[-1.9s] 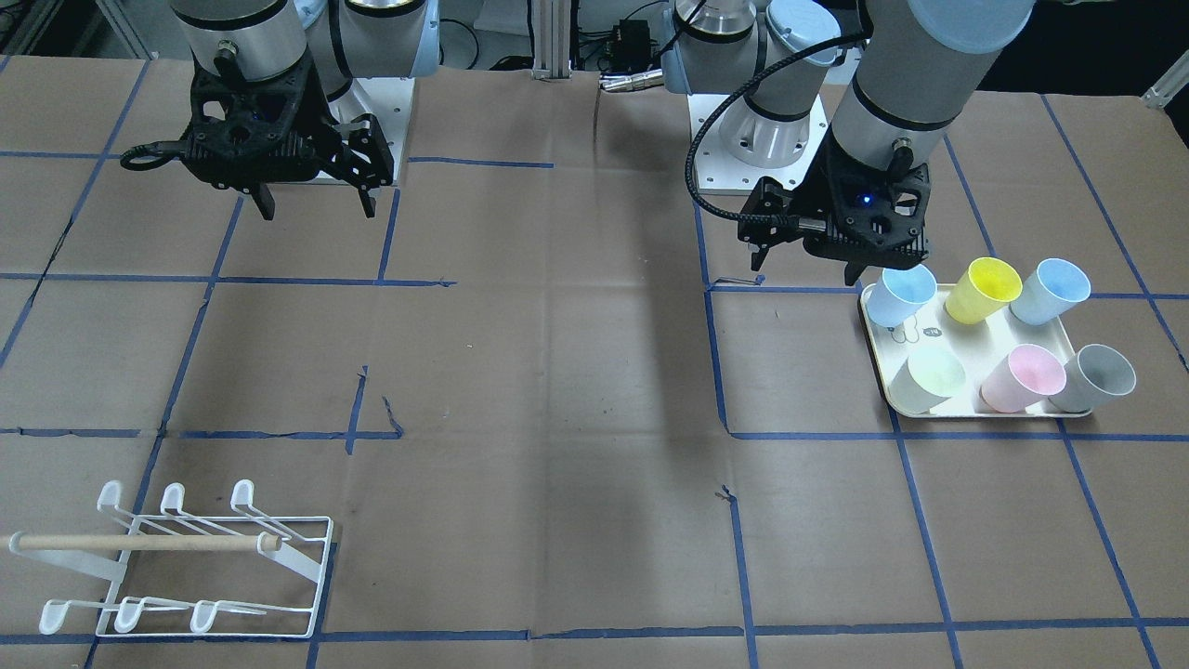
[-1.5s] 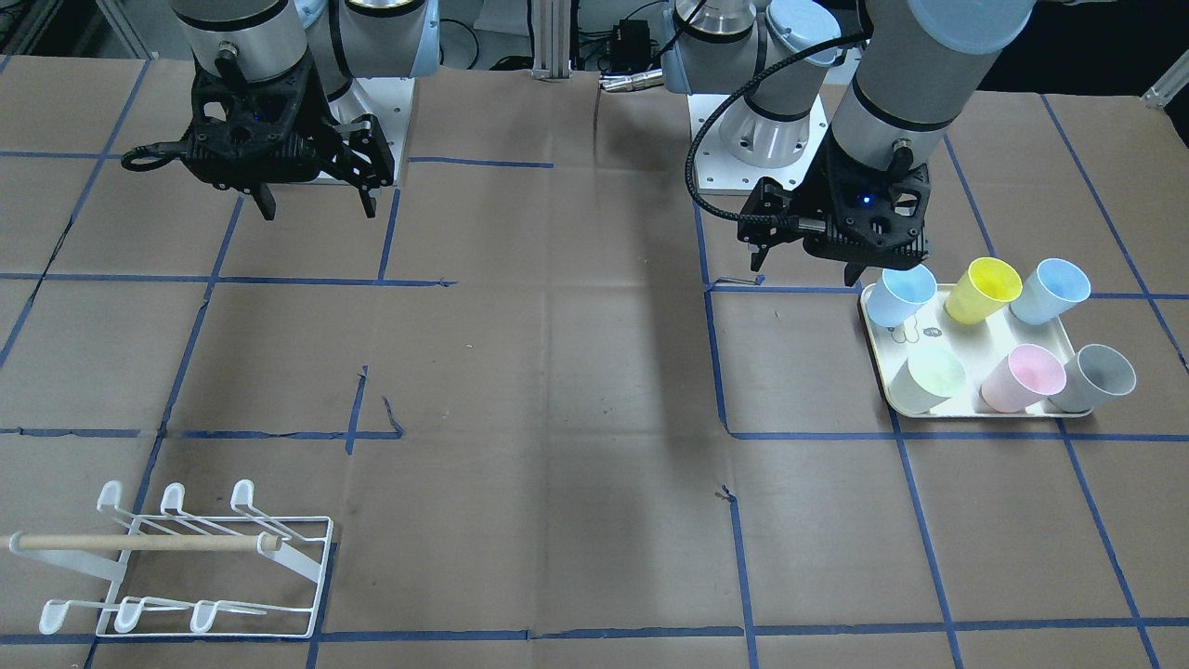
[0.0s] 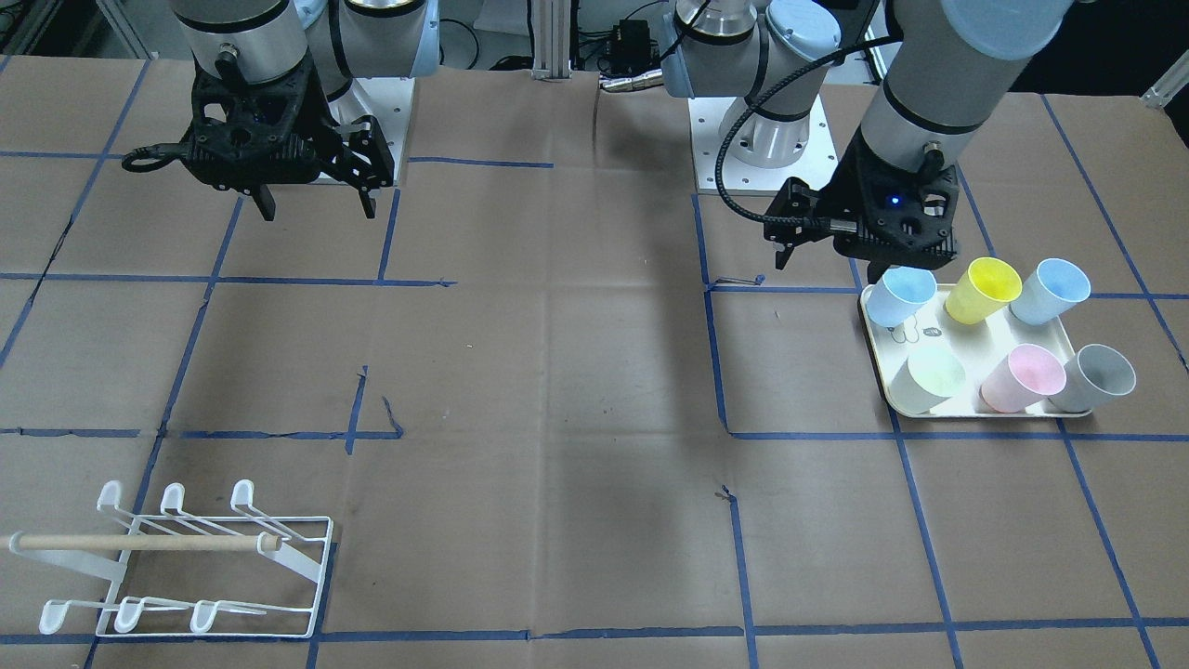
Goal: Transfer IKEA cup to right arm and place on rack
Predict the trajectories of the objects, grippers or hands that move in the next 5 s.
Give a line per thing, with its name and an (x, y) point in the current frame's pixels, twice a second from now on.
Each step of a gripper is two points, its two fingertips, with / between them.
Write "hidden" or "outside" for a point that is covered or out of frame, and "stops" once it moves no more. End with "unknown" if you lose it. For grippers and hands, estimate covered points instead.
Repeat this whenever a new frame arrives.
white cup: (925, 379) (925, 379) (925, 379) (925, 379) (925, 379) (925, 379) (925, 379) (929, 385) (934, 393) (932, 399) (852, 398)
robot's left gripper: (870, 278)/(787, 265) (969, 293)/(892, 283) (993, 319)/(920, 312) (972, 338)/(905, 333) (952, 365)/(889, 360) (945, 373)/(885, 368) (925, 373)/(902, 371) (927, 370)/(925, 370) (952, 358)/(950, 358) (908, 369)/(906, 368) (836, 374)/(834, 373)
robot's right gripper: (368, 213)/(278, 215) (368, 213)/(278, 215) (368, 213)/(278, 215) (368, 213)/(278, 215) (369, 213)/(278, 215) (369, 213)/(279, 215) (369, 213)/(279, 216) (370, 214)/(280, 216) (377, 225)/(287, 229) (420, 311)/(339, 310) (482, 337)/(431, 336)

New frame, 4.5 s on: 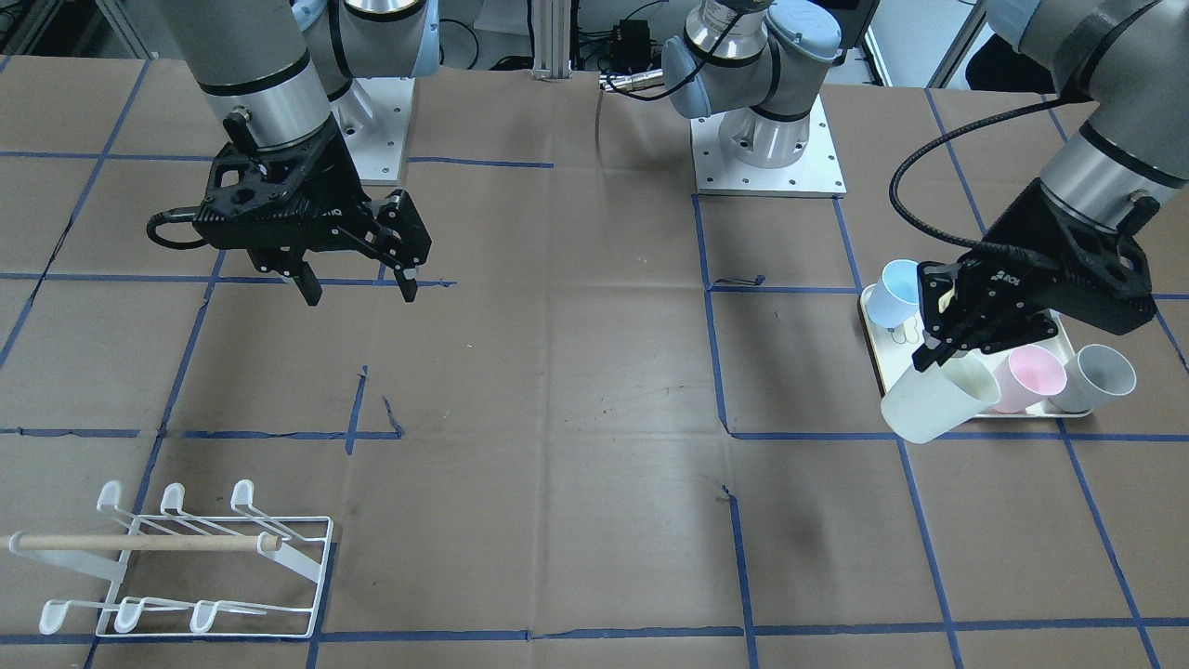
white cup: (938, 400) (858, 398) (778, 397) (707, 395) (653, 394) (618, 387) (585, 379) stops
robot's left gripper: (914, 368)/(912, 367) (843, 374)/(841, 373) (758, 362)/(756, 360) (695, 352)/(694, 351) (646, 352)/(645, 350) (594, 345)/(593, 343) (578, 339)/(577, 337) (577, 338)/(576, 336) (577, 336)/(576, 335) (582, 341)/(577, 334) (598, 354)/(577, 324)
robot's right gripper: (416, 305)/(333, 306) (479, 337)/(426, 335) (484, 309)/(471, 316) (470, 301)/(480, 311) (489, 344)/(496, 343) (536, 373)/(535, 370) (556, 392)/(551, 386) (568, 398)/(561, 391) (577, 401)/(570, 396) stops

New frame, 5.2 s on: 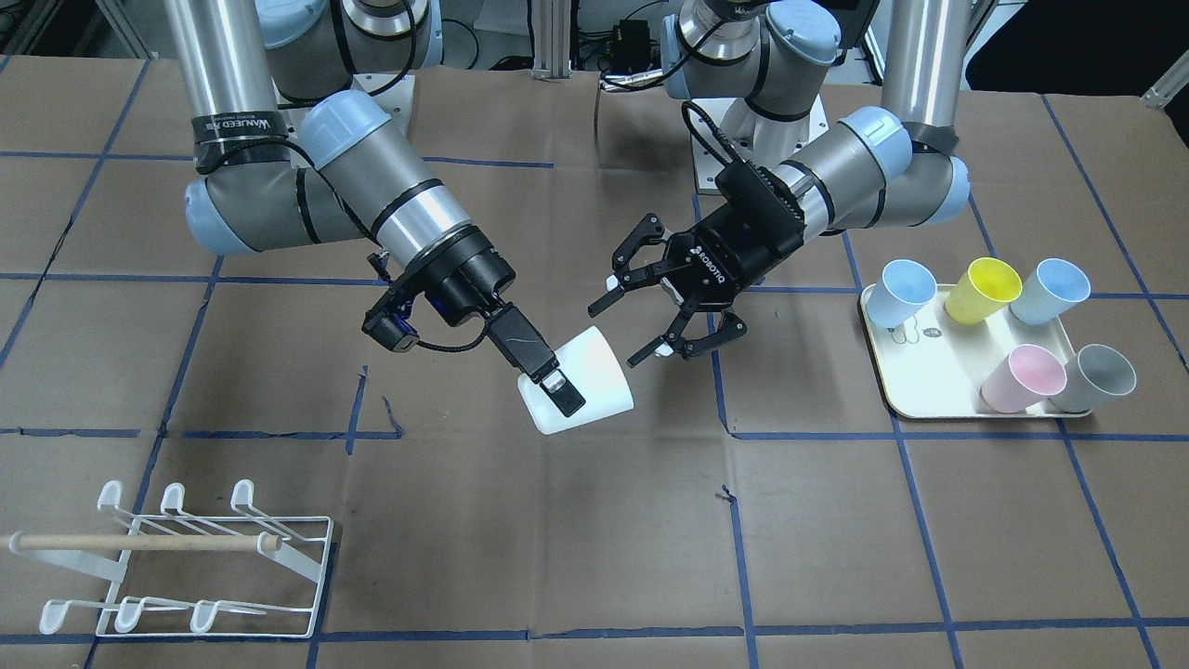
white cup: (576, 381) (475, 432) (376, 484) (286, 537) (196, 591) (160, 617) (172, 622) (188, 623) (206, 624) (223, 624) (223, 623)
robot's left gripper: (623, 361)/(593, 321) (734, 367)/(688, 314) (784, 408)/(727, 350) (831, 468)/(758, 436) (842, 427)/(764, 420) (861, 303)/(780, 303) (858, 265)/(778, 265) (895, 239)/(819, 244) (952, 222)/(883, 223) (958, 221)/(894, 219) (921, 256)/(861, 255)
robot's right gripper: (573, 409)/(567, 404) (501, 449)/(497, 448) (383, 494)/(332, 518) (223, 578)/(139, 596) (189, 620)/(102, 631) (192, 632)/(108, 642) (204, 634)/(124, 645) (216, 628)/(139, 638) (231, 616)/(125, 629) (214, 605)/(99, 620) (240, 558)/(109, 581)

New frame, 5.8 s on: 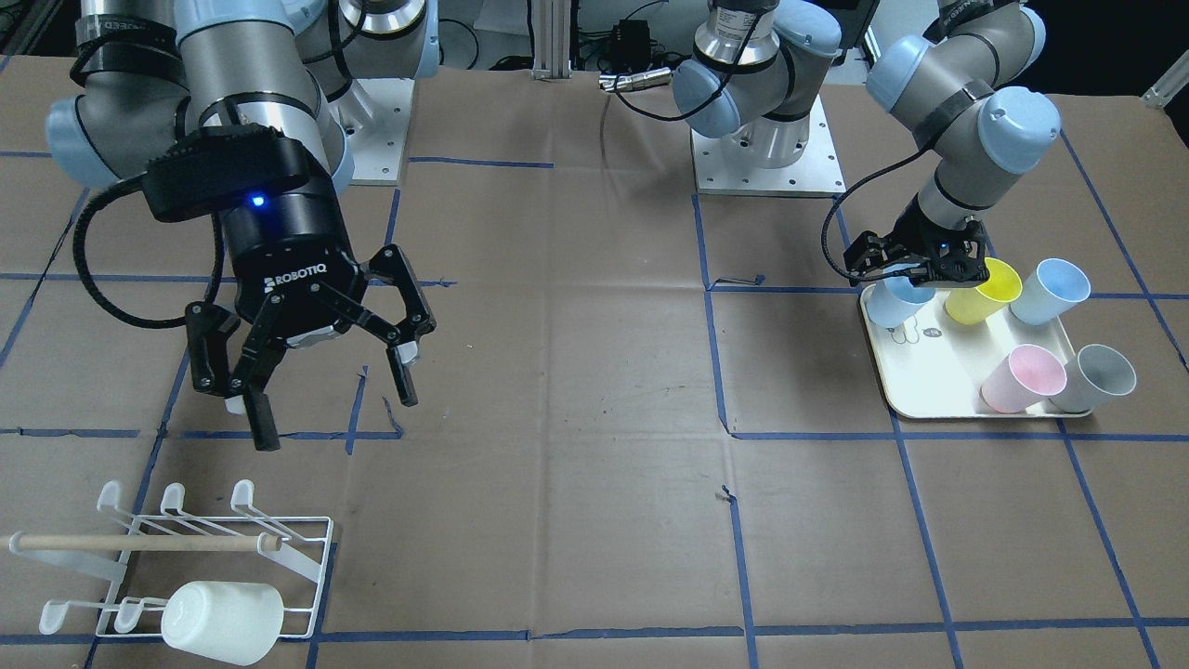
light blue cup: (901, 294) (911, 300) (921, 306) (950, 325) (1020, 368) (1042, 407) (985, 407) (905, 389) (824, 372) (747, 385) (683, 396)
robot's left gripper: (910, 282)/(853, 281) (902, 287)/(864, 287) (890, 291)/(889, 291) (942, 306)/(940, 306) (1026, 331)/(1024, 331) (1007, 397)/(1005, 396) (932, 421)/(931, 419) (852, 393)/(851, 391) (792, 336)/(791, 334) (754, 350)/(752, 348) (683, 388)/(682, 386)
robot's right gripper: (407, 402)/(281, 445) (484, 359)/(395, 410) (514, 336)/(467, 383) (526, 328)/(486, 374) (527, 328)/(488, 373) (527, 333)/(488, 377) (524, 336)/(490, 377) (516, 345)/(494, 379) (512, 357)/(492, 386) (510, 381)/(492, 400) (500, 384)/(492, 395)

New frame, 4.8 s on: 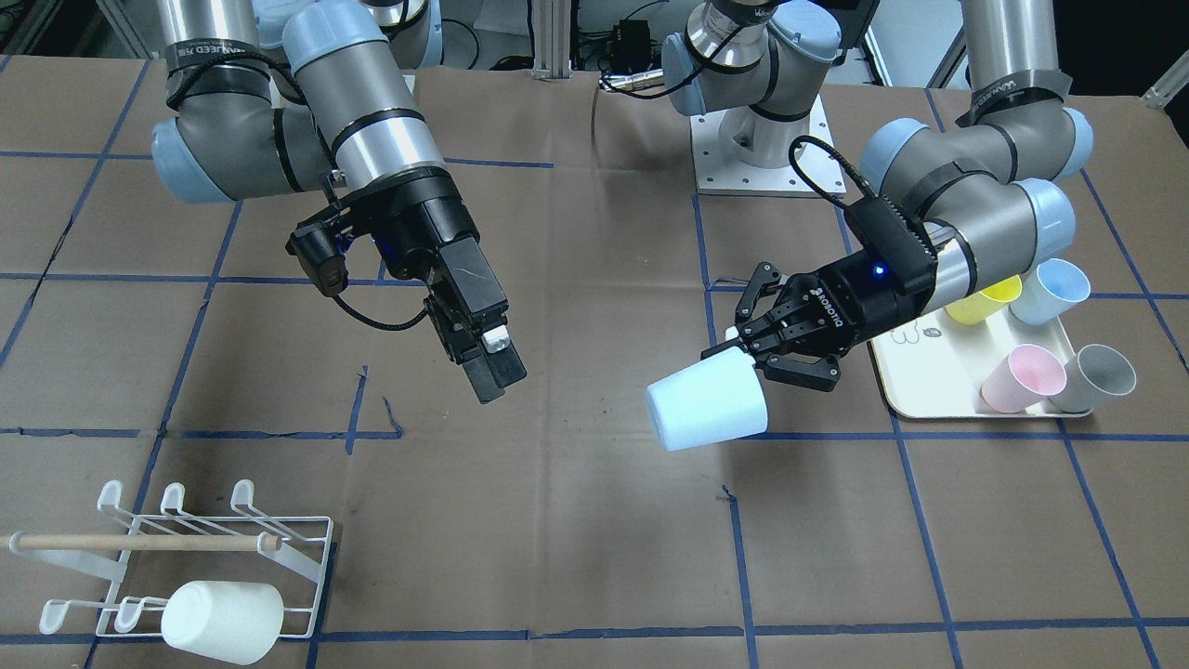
light blue cup: (708, 400) (656, 393) (605, 387) (570, 382) (567, 378) (563, 377) (558, 376) stops
robot's left gripper: (707, 366)/(706, 364) (653, 397)/(652, 395) (592, 365)/(591, 363) (580, 346)/(579, 344) (578, 344)/(577, 342) (577, 348)/(577, 346) (570, 345)/(570, 343) stops
robot's right gripper: (509, 383)/(493, 397) (490, 384)/(491, 394) (487, 394)/(497, 395) (489, 398)/(498, 394) (482, 400)/(492, 392) (489, 397)/(503, 388) (504, 392)/(516, 384) (517, 394)/(527, 385) (529, 391)/(536, 384) (536, 395)/(542, 387) (541, 397)/(545, 388)

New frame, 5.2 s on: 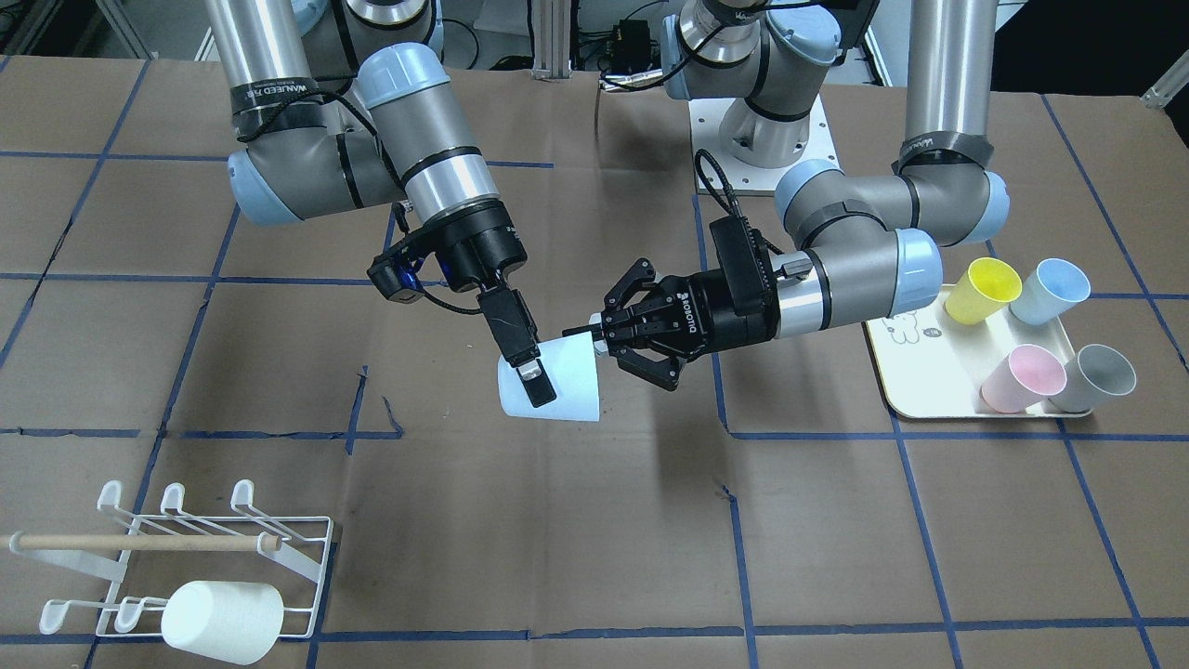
light blue cup: (550, 379) (550, 379) (550, 379) (536, 386) (514, 398) (366, 436) (193, 480) (47, 523) (37, 564) (27, 605) (22, 626)
robot's left gripper: (563, 343)/(563, 342) (564, 344)/(563, 341) (570, 358)/(564, 328) (632, 384)/(609, 311) (787, 407)/(735, 329) (912, 442)/(840, 383) (977, 451)/(898, 428) (934, 387)/(856, 388) (926, 283)/(846, 289) (912, 269)/(825, 274) (878, 268)/(792, 274)
robot's right gripper: (543, 400)/(547, 393) (545, 401)/(548, 394) (545, 400)/(548, 394) (546, 400)/(549, 394) (518, 416)/(522, 410) (389, 459)/(372, 462) (240, 487)/(175, 496) (35, 544)/outside outside (4, 655)/outside (36, 644)/outside

